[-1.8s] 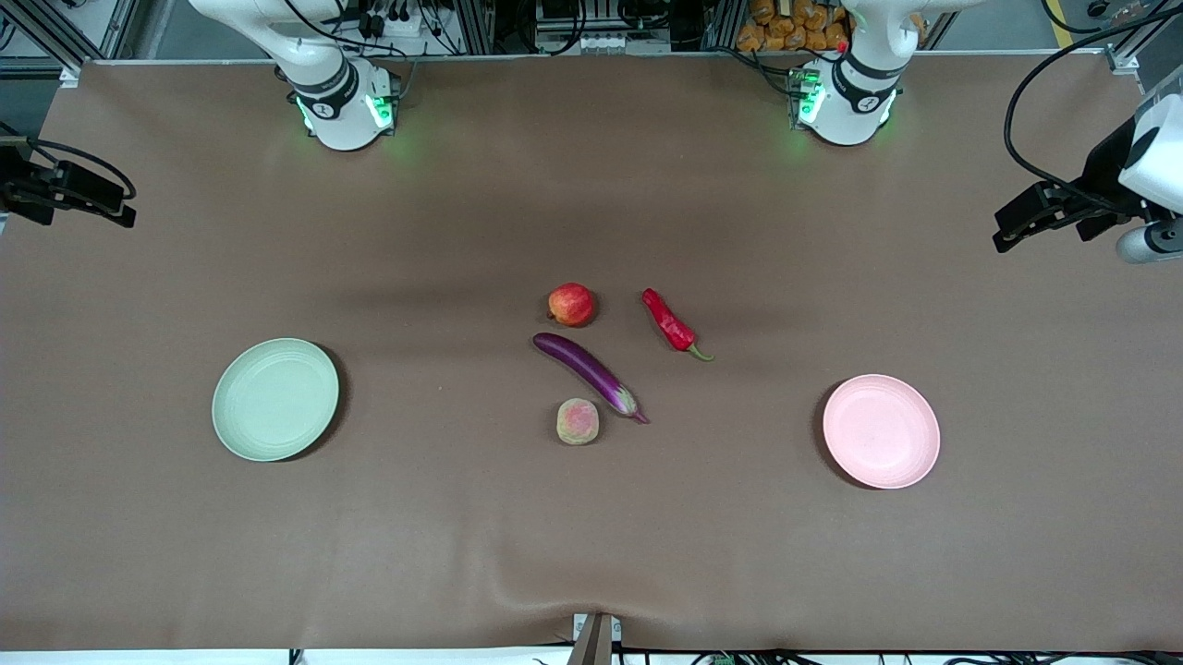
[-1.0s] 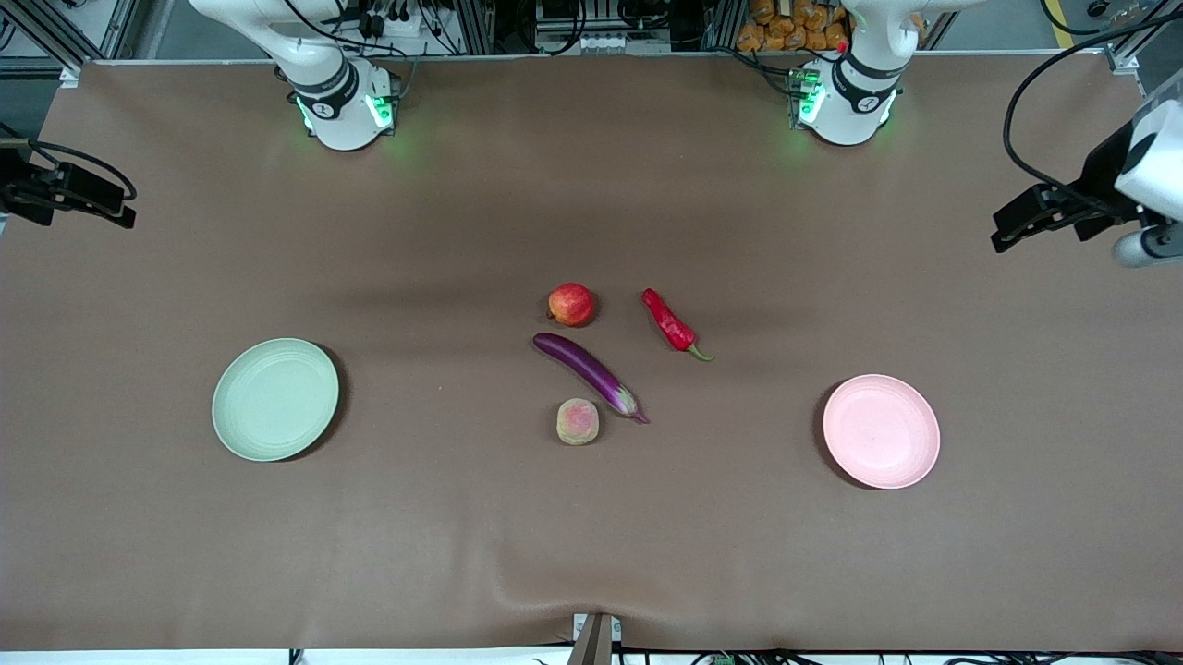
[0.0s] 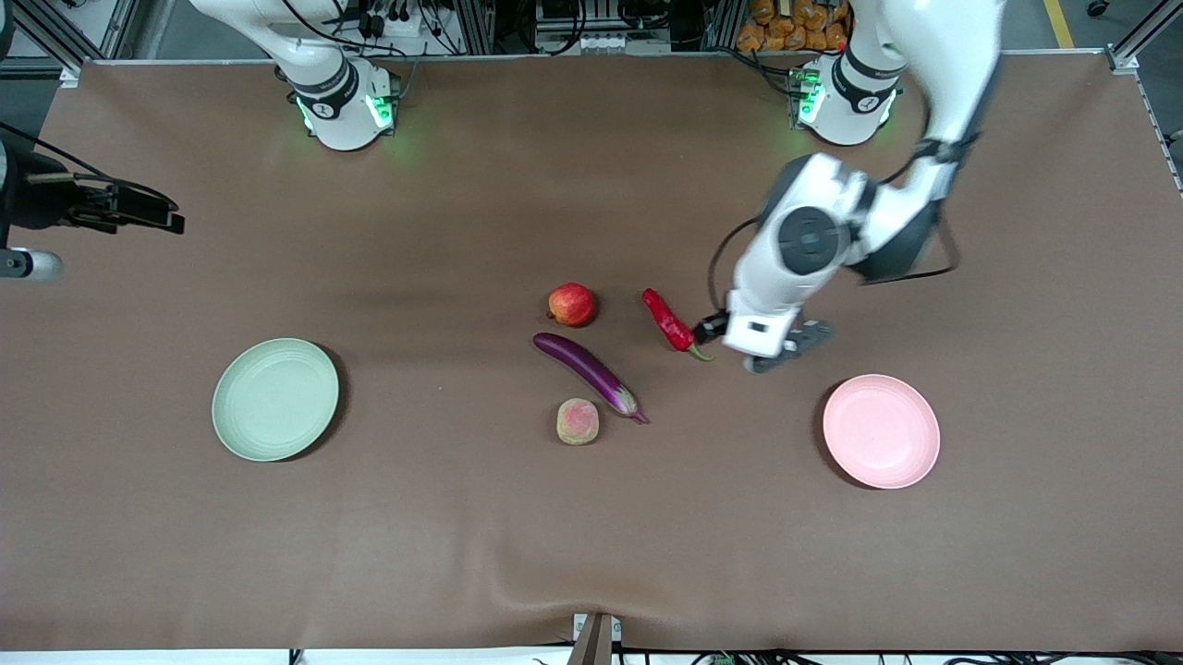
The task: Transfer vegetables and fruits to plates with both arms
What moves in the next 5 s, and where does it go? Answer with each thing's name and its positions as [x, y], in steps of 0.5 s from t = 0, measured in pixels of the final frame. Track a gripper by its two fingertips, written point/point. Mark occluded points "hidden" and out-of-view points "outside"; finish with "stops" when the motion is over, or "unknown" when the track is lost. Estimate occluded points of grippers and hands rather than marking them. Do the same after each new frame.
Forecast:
red pomegranate: [571, 305] [571, 305] [571, 305] [571, 305] [571, 305] [571, 305] [573, 302] [572, 305] [490, 319] [382, 335] [287, 357]
red chili pepper: [671, 323] [671, 323] [673, 324] [712, 341] [832, 377] [882, 421] [896, 437] stops
robot's left gripper: [707, 337]/[752, 311] [647, 340]/[682, 316] [653, 341]/[677, 324] [693, 353]/[708, 343] [833, 395]/[850, 384] [883, 438]/[899, 428] [893, 455]/[909, 445] [905, 464]/[946, 439] [874, 466]/[923, 440] [763, 438]/[807, 407] [654, 404]/[694, 372]
robot's right gripper: [122, 226]/[182, 226] [205, 256]/[246, 264] [306, 275]/[340, 299] [404, 299]/[436, 323] [473, 305]/[504, 330] [526, 297]/[558, 320] [546, 287]/[579, 307] [560, 292]/[588, 310] [531, 310]/[553, 330] [393, 319]/[420, 335] [255, 346]/[289, 350]

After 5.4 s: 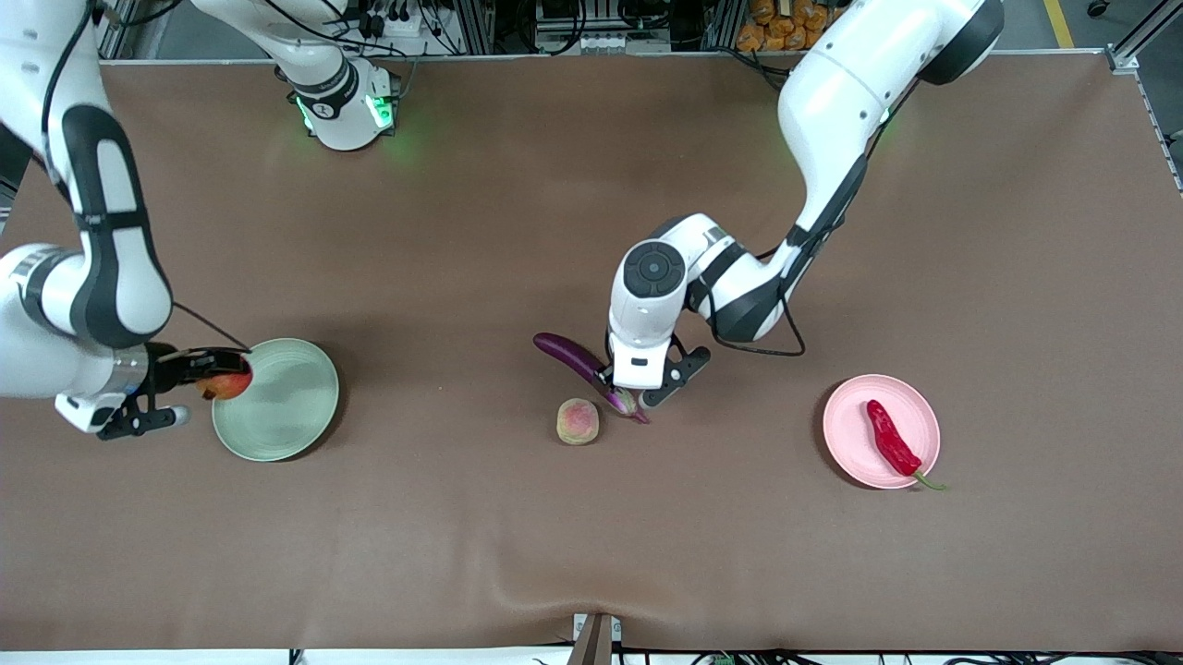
purple eggplant: [590, 371] [590, 371] [619, 377] [650, 383] [721, 392] [834, 406] [870, 416] [871, 427] [871, 436] [878, 438] [884, 438]
robot's left gripper: [611, 388]/[645, 359] [613, 404]/[640, 380] [617, 403]/[633, 389] [628, 417]/[642, 405] [767, 447]/[784, 436] [869, 459]/[888, 452] [900, 467]/[919, 462] [892, 477]/[910, 471] [892, 489]/[912, 483] [907, 494]/[957, 478] [954, 458]/[1016, 441]
robot's right gripper: [207, 377]/[243, 368] [206, 403]/[242, 384] [213, 392]/[255, 377] [286, 390]/[329, 393] [382, 391]/[413, 414] [496, 407]/[534, 431] [542, 421]/[594, 423] [553, 433]/[603, 424] [555, 439]/[594, 432] [474, 468]/[516, 466] [344, 449]/[386, 437]

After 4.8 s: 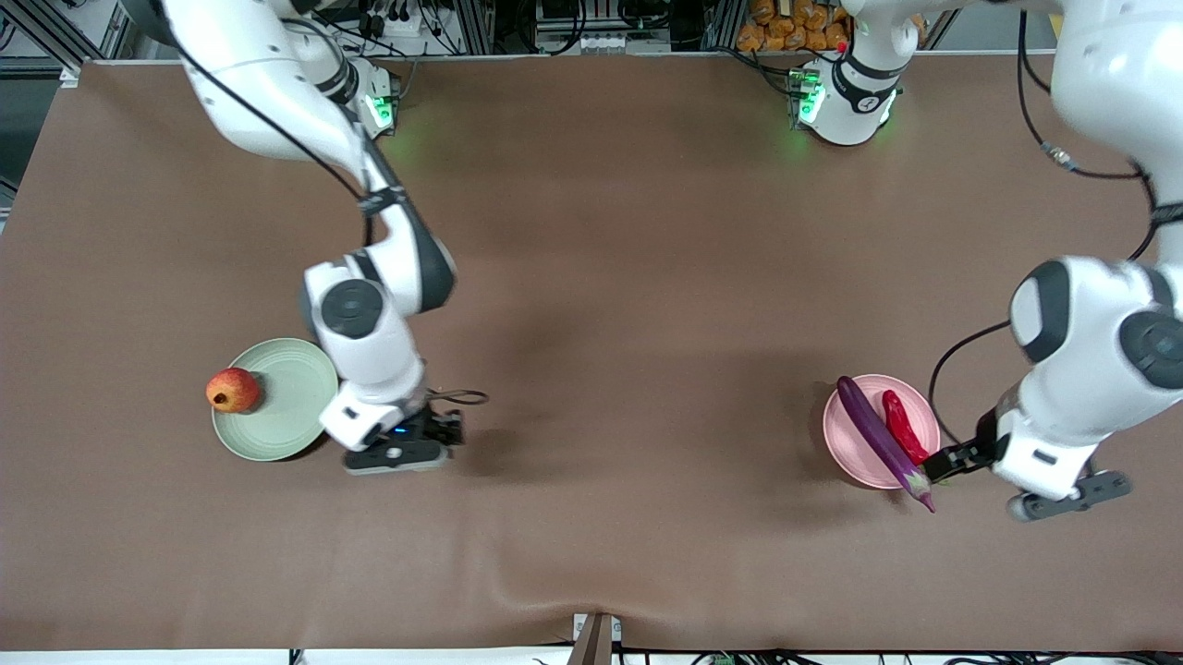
robot's left gripper: [934, 477]/[990, 460] [973, 429]/[1042, 415] [1020, 333]/[1094, 323] [1032, 271]/[1109, 263] [1009, 224]/[1085, 216] [997, 200]/[1072, 195] [981, 184]/[1057, 179] [987, 172]/[1067, 165] [983, 179]/[1063, 171] [981, 194]/[1059, 185] [983, 194]/[1061, 184]
robot's right gripper: [398, 459]/[442, 454] [293, 447]/[333, 429] [282, 424]/[319, 404] [283, 381]/[331, 360] [220, 352]/[274, 335] [133, 284]/[198, 275] [64, 206]/[140, 202] [57, 200]/[134, 196] [47, 208]/[126, 205] [42, 209]/[121, 207] [33, 209]/[112, 208]

